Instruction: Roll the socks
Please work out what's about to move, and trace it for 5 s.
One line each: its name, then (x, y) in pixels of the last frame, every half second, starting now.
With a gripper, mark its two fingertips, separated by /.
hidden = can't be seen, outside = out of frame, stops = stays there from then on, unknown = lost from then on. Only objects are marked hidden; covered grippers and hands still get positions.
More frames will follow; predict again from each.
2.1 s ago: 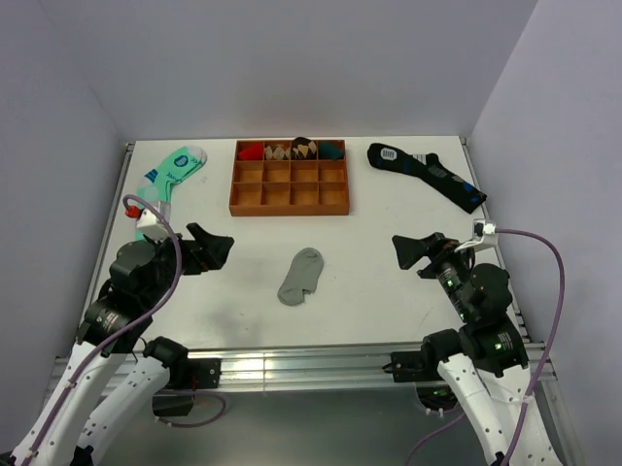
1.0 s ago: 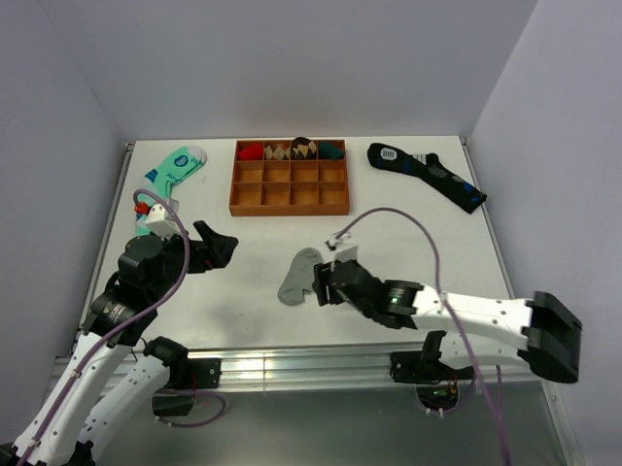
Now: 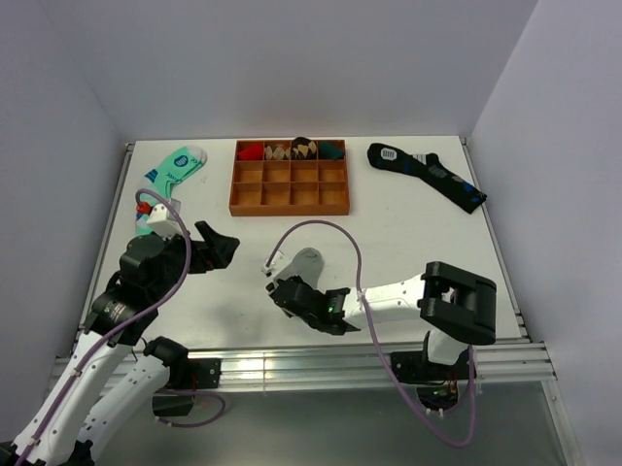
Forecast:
grey ankle socks: (301, 277) (301, 277) (301, 277) (301, 277) (301, 277) (301, 277) (305, 276) (307, 281) (310, 288) (314, 288) (317, 287)
robot's left gripper: (208, 243)/(237, 239) (208, 243)/(237, 239) (209, 243)/(238, 239) (209, 243)/(238, 239) (210, 243)/(239, 240) (211, 244)/(240, 240) (222, 245)/(247, 239) (247, 270)/(261, 269) (262, 271)/(272, 274) (282, 294)/(290, 297) (286, 296)/(297, 303)
robot's right gripper: (279, 295)/(285, 289) (280, 300)/(287, 294) (286, 302)/(292, 296) (283, 304)/(291, 296) (283, 306)/(291, 298) (282, 301)/(286, 296) (290, 298)/(291, 298) (298, 305)/(299, 304) (301, 316)/(302, 316) (304, 313)/(305, 313) (310, 315)/(310, 315)

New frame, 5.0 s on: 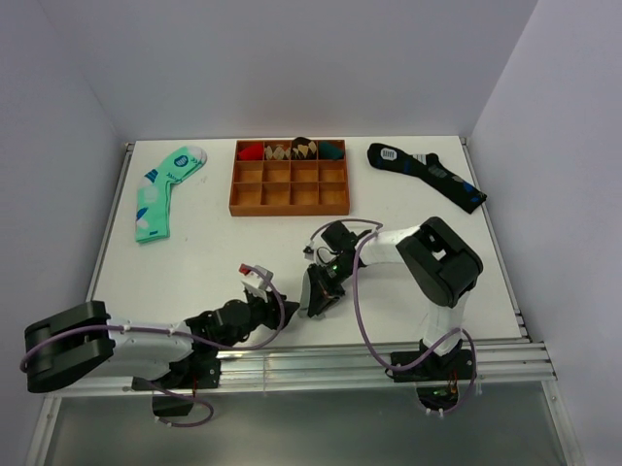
robot's left gripper: (287, 296)/(299, 303) (297, 301)/(307, 306) (301, 299)/(310, 304) (297, 300)/(306, 304) (296, 298)/(307, 303) (300, 283)/(310, 286) (302, 287)/(313, 291) (309, 282)/(320, 285) (312, 279)/(312, 279) (306, 274)/(306, 274) (301, 276)/(301, 276)

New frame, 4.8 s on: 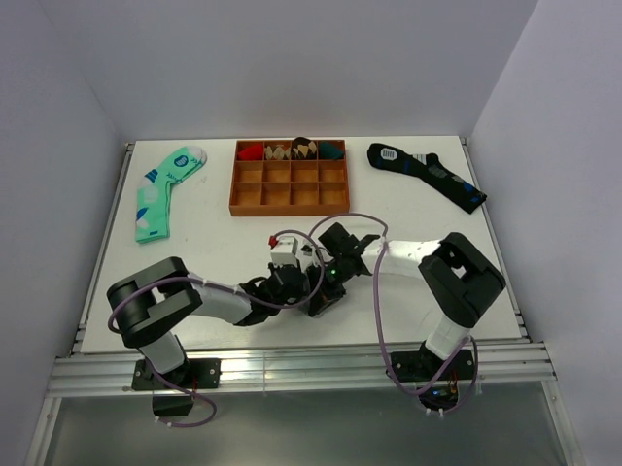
robot's left gripper: (303, 275)/(303, 275) (300, 278)/(300, 278) (299, 281)/(299, 281) (289, 285)/(300, 286) (287, 292)/(297, 294) (294, 292)/(304, 296) (303, 294)/(305, 295) (305, 296)/(305, 296) (307, 296)/(307, 296) (303, 302)/(303, 302) (300, 306)/(300, 306)
robot's right gripper: (310, 315)/(310, 315) (308, 306)/(308, 306) (311, 300)/(311, 300) (311, 300)/(311, 300) (311, 300)/(311, 300) (311, 300)/(311, 300) (311, 299)/(311, 299) (313, 284)/(317, 284) (326, 282)/(330, 281) (326, 289)/(330, 287) (314, 306)/(320, 301)

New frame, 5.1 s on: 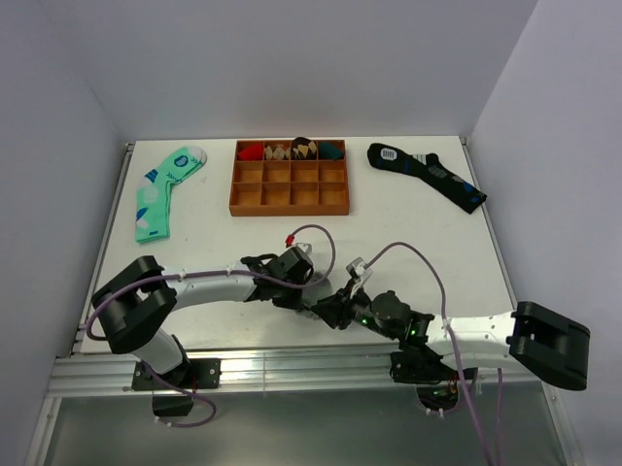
robot's right gripper: (311, 307)/(316, 303) (309, 316)/(314, 311) (309, 319)/(314, 314) (306, 317)/(315, 309) (305, 319)/(313, 312) (300, 321)/(309, 312) (297, 323)/(306, 314) (299, 317)/(308, 309) (299, 316)/(308, 307) (292, 317)/(301, 308) (298, 319)/(307, 310)

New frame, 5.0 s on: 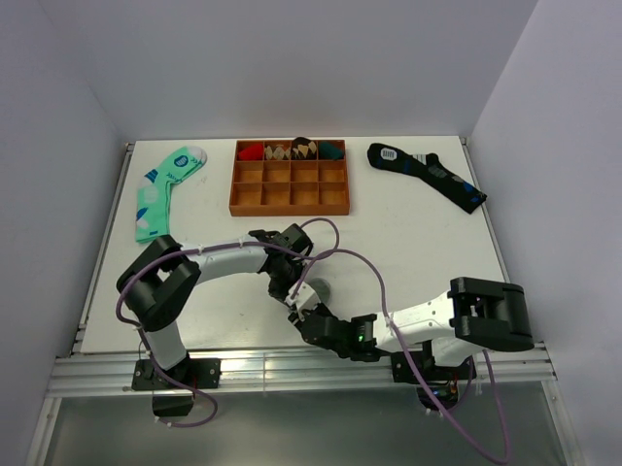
grey ankle socks: (312, 296) (313, 296) (313, 296) (313, 296) (313, 296) (313, 298) (312, 304) (317, 307) (320, 310) stops
robot's left gripper: (295, 308)/(295, 308) (295, 308)/(295, 308) (295, 308)/(295, 308) (295, 308)/(295, 308) (295, 308)/(295, 308) (293, 305)/(299, 305) (285, 286)/(294, 286) (281, 289)/(290, 289) (289, 294)/(297, 295) (290, 303)/(300, 306) (297, 308)/(307, 314)
robot's right gripper: (298, 319)/(307, 310) (290, 317)/(299, 308) (292, 321)/(300, 312) (295, 318)/(302, 310) (299, 313)/(302, 310) (303, 313)/(306, 311) (300, 315)/(302, 314) (306, 318)/(307, 318) (314, 321)/(314, 320) stops

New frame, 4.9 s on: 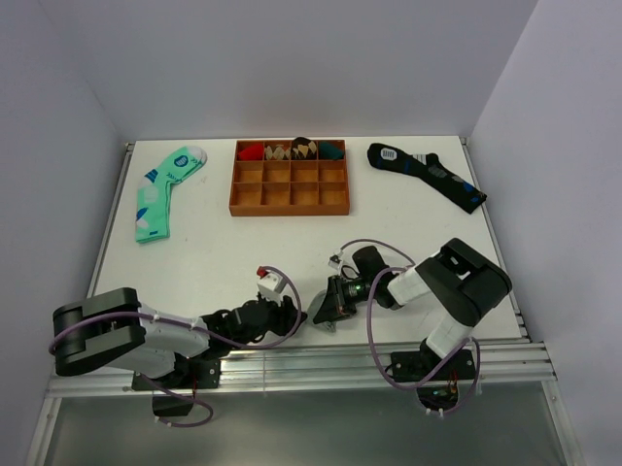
robot's left gripper: (296, 308)/(307, 314) (299, 312)/(309, 318) (307, 309)/(315, 314) (318, 307)/(318, 307) (317, 304)/(317, 304) (317, 304)/(317, 304) (317, 305)/(317, 305) (316, 306)/(316, 306) (311, 311)/(311, 311) stops
robot's right gripper: (315, 321)/(316, 321) (316, 321)/(316, 321) (317, 321)/(317, 321) (318, 319)/(319, 319) (326, 298)/(333, 299) (346, 299)/(350, 299) (344, 296)/(347, 297) (335, 296)/(338, 296) (324, 303)/(328, 303) (322, 327)/(329, 324) (310, 329)/(318, 325)

